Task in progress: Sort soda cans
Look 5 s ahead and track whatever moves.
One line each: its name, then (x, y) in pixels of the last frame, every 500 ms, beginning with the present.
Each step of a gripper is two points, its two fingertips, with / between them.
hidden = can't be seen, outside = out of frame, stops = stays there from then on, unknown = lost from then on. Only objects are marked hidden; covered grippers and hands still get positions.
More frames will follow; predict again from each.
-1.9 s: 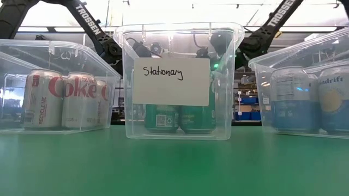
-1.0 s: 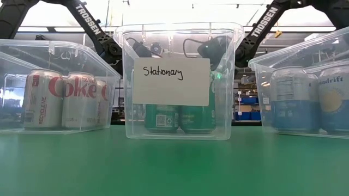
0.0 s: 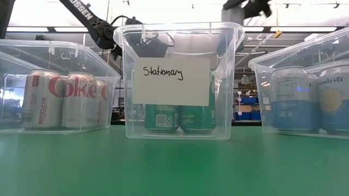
blue and white Spindrift can: (231, 26) (291, 16) (316, 40) (322, 78) (334, 93) (342, 95) (338, 95) (330, 95) (323, 95) (328, 95) (333, 95)
robot's left gripper: (176, 72)/(176, 72) (178, 70)/(178, 70) (178, 70)/(178, 70) (178, 70)/(178, 70) (178, 70)/(178, 70) (178, 70)/(178, 70) (178, 70)/(178, 70) (179, 69)/(179, 69) (174, 60)/(174, 60) (170, 63)/(170, 63) (169, 66)/(169, 66)
robot's right gripper: (222, 11)/(229, 20) outside/(271, 3) (301, 12)/(303, 30) (299, 48)/(304, 61) (306, 73)/(315, 82) (308, 59)/(313, 71) outside outside (344, 75)/(344, 75) (336, 53)/(336, 53) (348, 79)/(348, 79)

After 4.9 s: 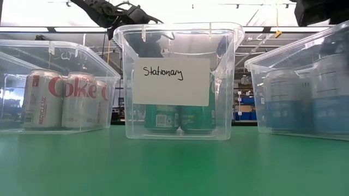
blue and white Spindrift can: (337, 95) (315, 95) (319, 95) (318, 96) (296, 99) (279, 101) (277, 101) (274, 101) (262, 102) stops
clear bin of Spindrift cans: (315, 85) (311, 85) (311, 85) (311, 85) (305, 86) (302, 87) (302, 87) (302, 88) (295, 89) stops
clear bin labeled Stationary: (179, 82) (179, 82) (179, 82) (179, 82) (179, 82) (179, 82) (183, 82) (193, 83) stops
robot's left gripper: (169, 65)/(169, 65) (171, 44)/(171, 44) (167, 14)/(167, 14) (159, 13)/(159, 13) (172, 31)/(172, 31) (158, 25)/(158, 25) (121, 65)/(121, 65) (144, 71)/(144, 71) (135, 66)/(135, 66) (78, 56)/(78, 56) (102, 69)/(102, 69)
robot's right gripper: outside (318, 68)/(318, 68) outside outside outside (322, 15)/(322, 15) outside outside (340, 56)/(340, 56) (332, 54)/(332, 54) (329, 52)/(329, 52)

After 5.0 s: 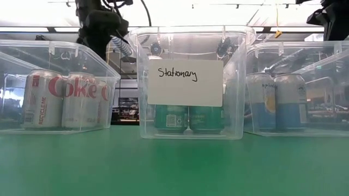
clear bin of Diet Coke cans: (52, 87) (66, 87) (74, 88) (74, 88) (79, 87) (80, 85) (77, 84) stops
robot's left gripper: (102, 69)/(102, 69) (124, 68)/(124, 68) (136, 50)/(136, 50) (103, 55)/(103, 55) (119, 65)/(119, 65) (124, 61)/(124, 61) (112, 36)/(112, 36) (118, 28)/(118, 28) outside outside (113, 9)/(113, 9)
robot's right gripper: (329, 52)/(329, 52) (328, 52)/(328, 52) (324, 52)/(324, 52) (323, 51)/(323, 51) (319, 46)/(319, 46) (288, 15)/(288, 15) (255, 24)/(255, 24) (238, 46)/(238, 46) (249, 12)/(249, 12) (254, 8)/(254, 8) (266, 21)/(266, 21)

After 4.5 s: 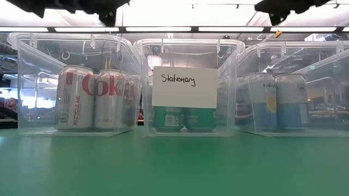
robot's left gripper: outside (113, 9)/(113, 9) (98, 22)/(98, 22) (93, 25)/(93, 25) (97, 47)/(97, 47) (98, 51)/(98, 51) stops
robot's right gripper: (254, 8)/(254, 8) (266, 21)/(266, 21) (273, 30)/(273, 30) (273, 43)/(273, 43) (270, 56)/(270, 56) stops

